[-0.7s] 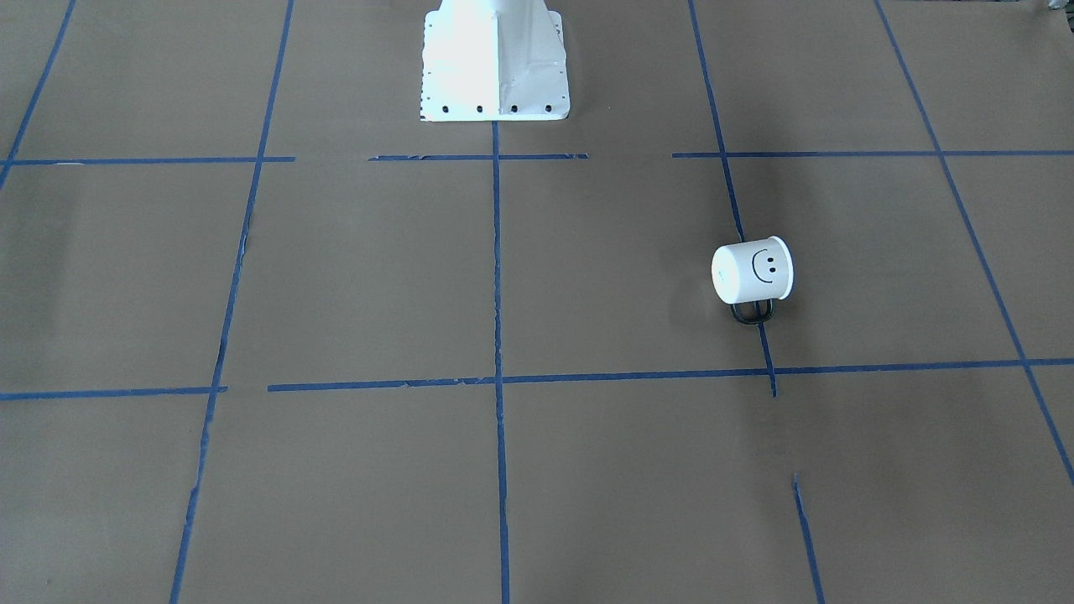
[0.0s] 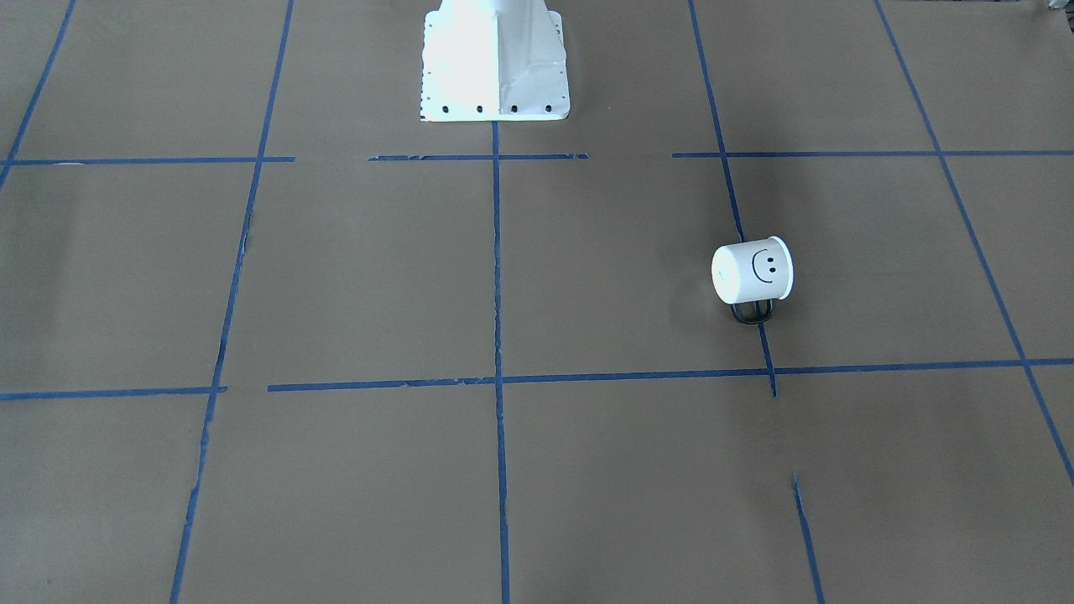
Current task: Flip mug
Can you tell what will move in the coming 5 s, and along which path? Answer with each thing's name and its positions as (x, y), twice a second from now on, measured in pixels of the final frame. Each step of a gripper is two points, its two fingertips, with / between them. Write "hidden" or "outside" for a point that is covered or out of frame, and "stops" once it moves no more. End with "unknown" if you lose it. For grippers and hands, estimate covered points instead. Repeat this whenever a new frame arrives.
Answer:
white smiley mug: (752, 273) (752, 273) (752, 273) (752, 273) (752, 273) (752, 273) (752, 273) (742, 273) (706, 272) (658, 279) (604, 287)
robot's left gripper: outside outside (1037, 265)/(976, 257) (891, 264)/(849, 255) (841, 258)/(819, 240) (817, 251)/(809, 228) (780, 265)/(773, 243) (749, 264)/(747, 258) (713, 261)/(713, 259) (667, 262)/(666, 262) (591, 287)/(588, 288)

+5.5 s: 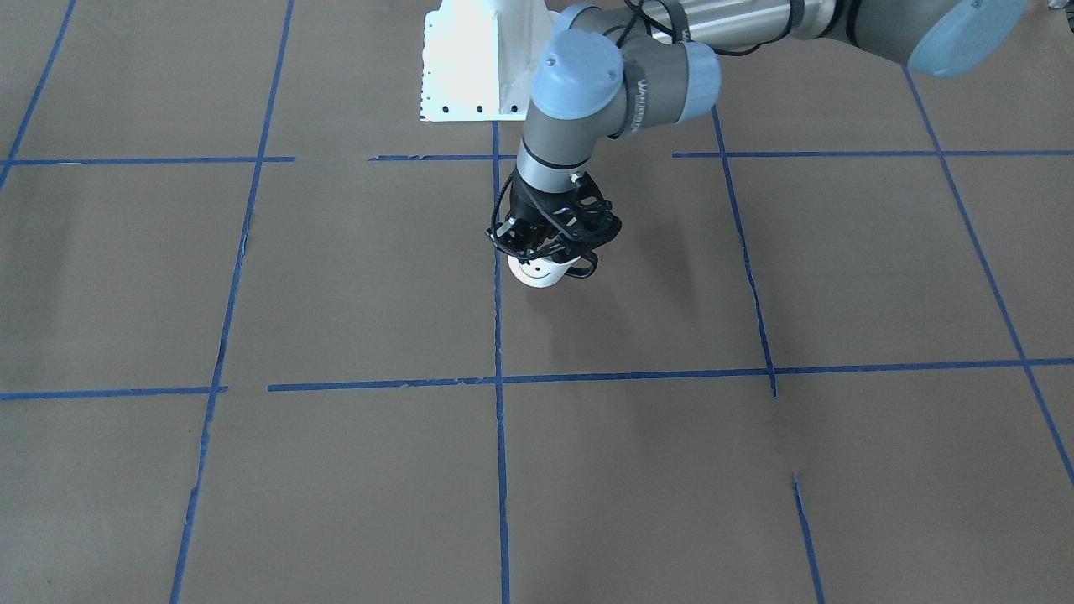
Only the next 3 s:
white smiley mug: (540, 253) (523, 251) (506, 249) stops
robot's left gripper: (523, 260)/(520, 261) (487, 259)/(483, 261) (509, 248)/(479, 260) (626, 231)/(561, 233) (878, 278)/(804, 266) outside outside

